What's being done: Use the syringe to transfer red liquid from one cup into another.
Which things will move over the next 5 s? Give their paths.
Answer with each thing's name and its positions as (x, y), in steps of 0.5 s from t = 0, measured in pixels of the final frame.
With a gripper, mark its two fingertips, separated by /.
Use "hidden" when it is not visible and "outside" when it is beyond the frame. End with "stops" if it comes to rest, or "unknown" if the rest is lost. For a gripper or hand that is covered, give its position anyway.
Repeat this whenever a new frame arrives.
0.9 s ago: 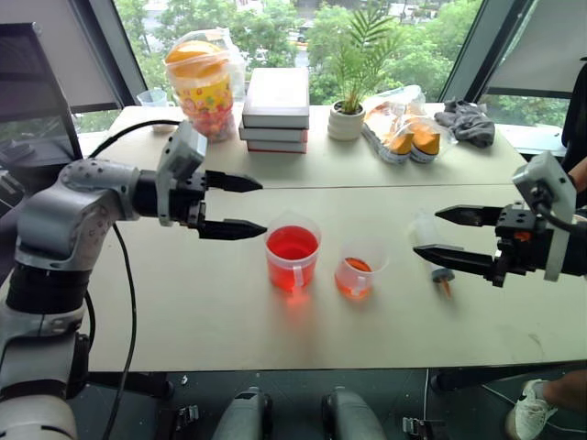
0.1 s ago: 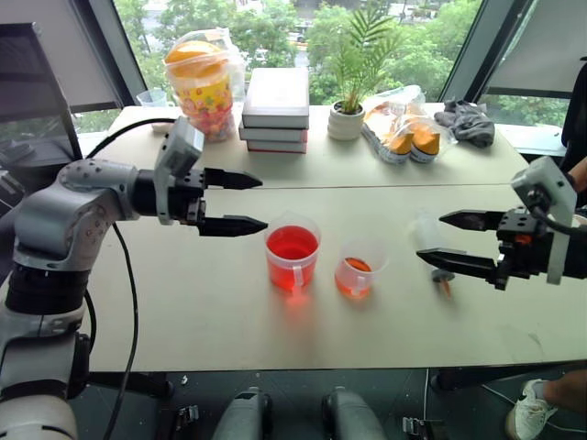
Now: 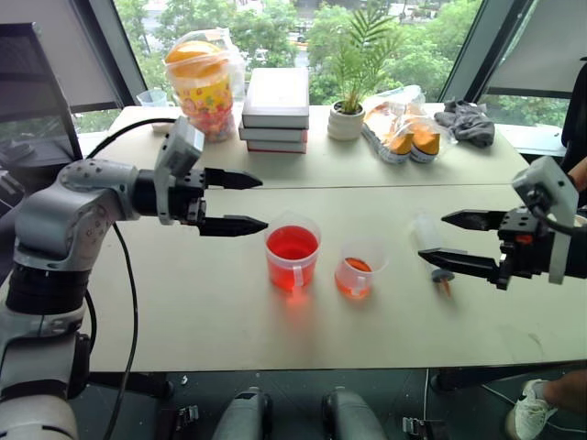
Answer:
large clear plastic syringe: (433, 247) (433, 247) (431, 245) (420, 204) (385, 101) (323, 153) (297, 198) (295, 206) (296, 202) (295, 200) (289, 201)
left gripper: (269, 225)/(263, 183) (279, 229)/(274, 186) (284, 233)/(278, 191) (284, 231)/(278, 190) (282, 221)/(276, 180) (274, 212)/(269, 171) (292, 193)/(286, 150) (306, 184)/(302, 160) (311, 172)/(309, 159) (310, 164)/(307, 147) (304, 163)/(299, 135)
right gripper: (417, 253)/(440, 218) (420, 242)/(431, 227) (412, 243)/(417, 236) (398, 204)/(410, 196) (359, 101)/(392, 88) (300, 157)/(331, 142) (277, 205)/(303, 189) (276, 214)/(300, 197) (279, 209)/(302, 192) (278, 207)/(301, 189) (272, 211)/(296, 192)

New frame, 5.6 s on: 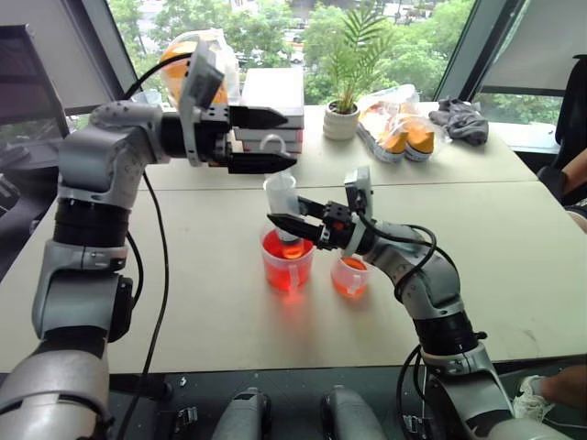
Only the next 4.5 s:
large clear plastic syringe: (283, 203) (313, 192) (352, 185) (374, 185) (372, 188) (368, 193) (367, 197) (381, 192) (410, 177) (460, 144)
left gripper: (298, 161)/(289, 120) (303, 159)/(295, 117) (315, 158)/(308, 117) (344, 146)/(337, 108) (369, 142)/(364, 120) (384, 146)/(381, 137) (382, 156)/(379, 148) (373, 170)/(367, 142) (317, 179)/(308, 142) (303, 203)/(293, 168)
right gripper: (266, 215)/(289, 196) (293, 203)/(319, 188) (329, 195)/(358, 184) (350, 195)/(380, 185) (347, 199)/(377, 189) (343, 207)/(372, 196) (344, 203)/(374, 190) (356, 193)/(388, 182) (388, 177)/(406, 161) (440, 138)/(437, 116)

